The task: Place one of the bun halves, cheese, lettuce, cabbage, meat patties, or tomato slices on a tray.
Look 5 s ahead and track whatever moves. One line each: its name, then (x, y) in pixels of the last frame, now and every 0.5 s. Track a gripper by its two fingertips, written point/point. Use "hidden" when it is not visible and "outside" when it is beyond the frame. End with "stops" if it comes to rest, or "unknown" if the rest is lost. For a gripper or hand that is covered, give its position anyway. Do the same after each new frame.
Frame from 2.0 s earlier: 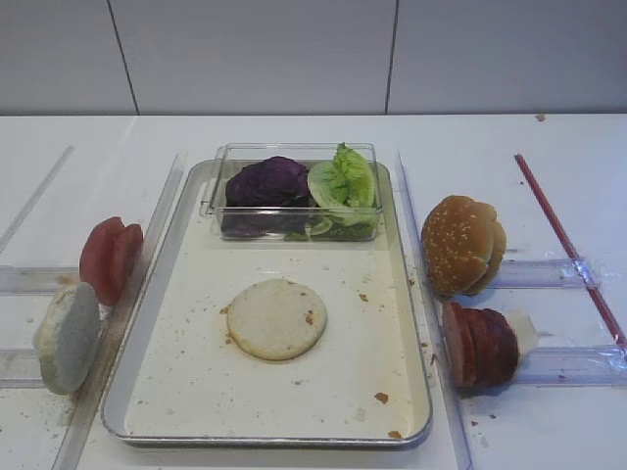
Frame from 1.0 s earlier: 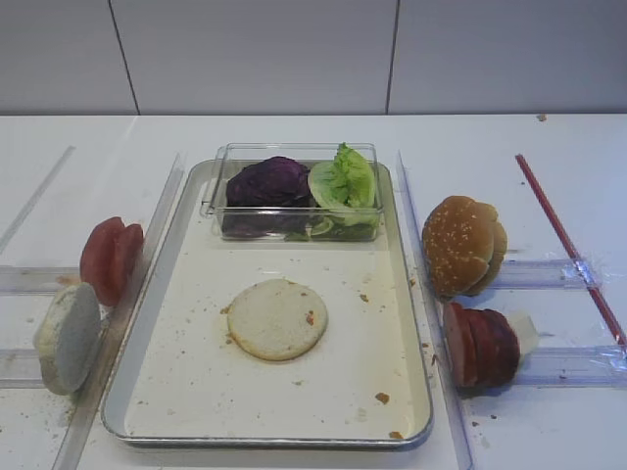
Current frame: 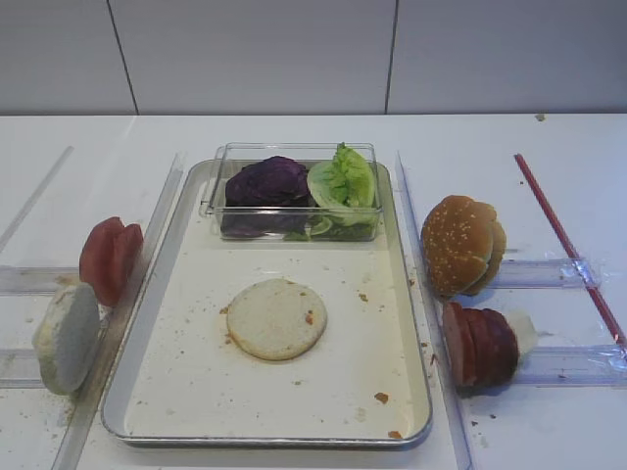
black robot gripper: outside outside outside (567, 70)/(606, 67) (451, 75)/(516, 68) (371, 100)/(427, 89) (355, 134)/(405, 124) (340, 168)/(383, 160) (331, 176)/(371, 169) (326, 171)/(365, 164) (326, 175)/(362, 167)

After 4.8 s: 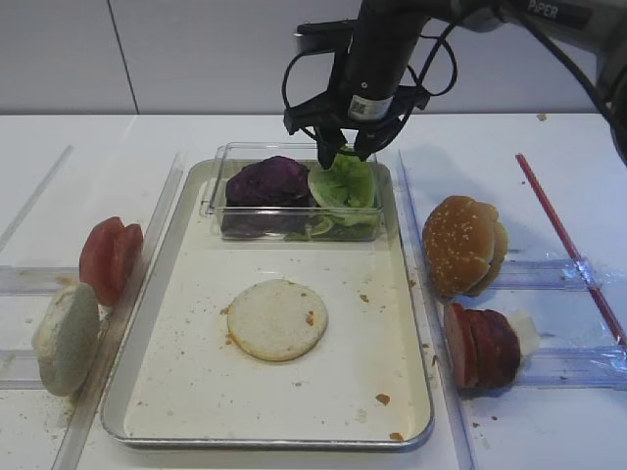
green lettuce leaf: (343, 184) (343, 187) (344, 189) (345, 187) (343, 179) (339, 157) (328, 139) (328, 132) (330, 125) (332, 119) (309, 155)
black robot gripper: (325, 168)/(362, 161) (327, 185)/(362, 178) (336, 188)/(352, 184) (343, 184)/(349, 183) (344, 169)/(348, 168) (339, 139)/(344, 138) (328, 118)/(333, 117) (327, 109)/(333, 108) (329, 102)/(336, 101) (331, 94)/(338, 94) (307, 129)/(315, 128)

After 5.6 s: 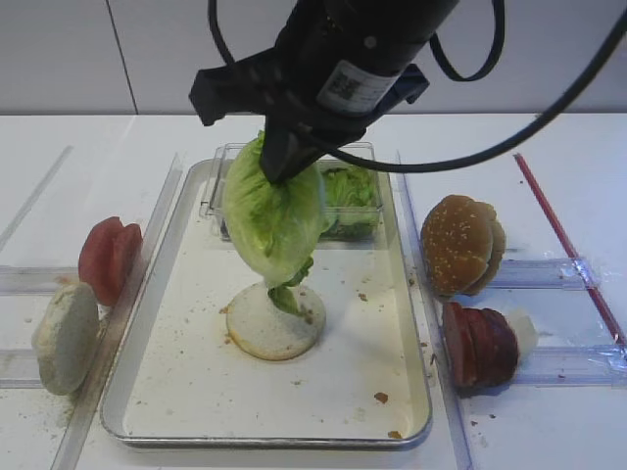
green lettuce leaf: (273, 211) (264, 250) (265, 284) (269, 311) stops
black robot gripper: (271, 182)/(279, 181) (262, 224)/(269, 222) (262, 258)/(268, 256) (267, 287)/(273, 285) (264, 298)/(281, 291) (248, 286)/(288, 270) (234, 263)/(293, 243) (219, 234)/(285, 218) (223, 210)/(292, 203) (314, 158)/(374, 161) (426, 120)/(482, 126)

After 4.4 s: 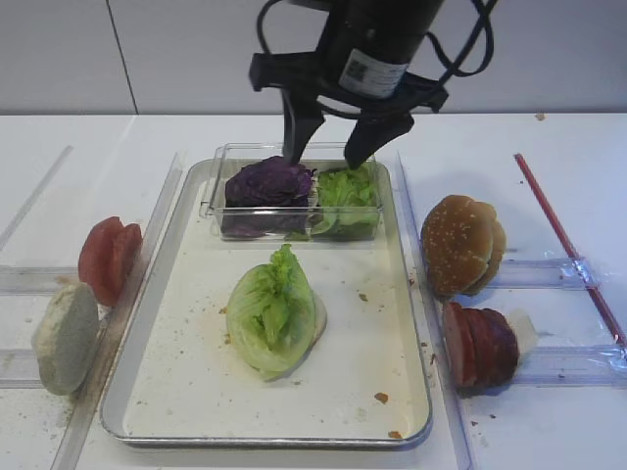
black robot gripper: (292, 165)/(353, 168) (402, 128)/(458, 134) (521, 91)/(583, 92) (604, 86)/(625, 90) outside outside outside outside outside outside outside

